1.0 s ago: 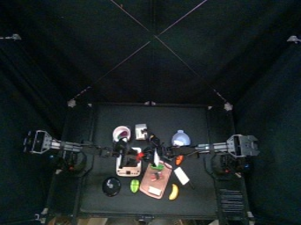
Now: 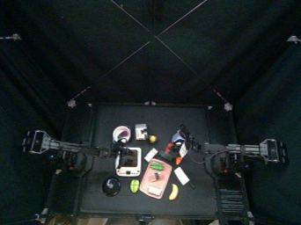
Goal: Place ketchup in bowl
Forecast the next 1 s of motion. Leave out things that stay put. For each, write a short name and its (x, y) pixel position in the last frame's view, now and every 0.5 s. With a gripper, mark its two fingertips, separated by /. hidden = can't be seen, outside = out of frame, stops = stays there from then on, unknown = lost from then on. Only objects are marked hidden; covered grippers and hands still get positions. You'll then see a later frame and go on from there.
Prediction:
red ketchup bottle: (170, 147) (180, 143) (183, 141)
right gripper: (172, 149)/(169, 146) (179, 145)/(177, 141) (182, 144)/(181, 140)

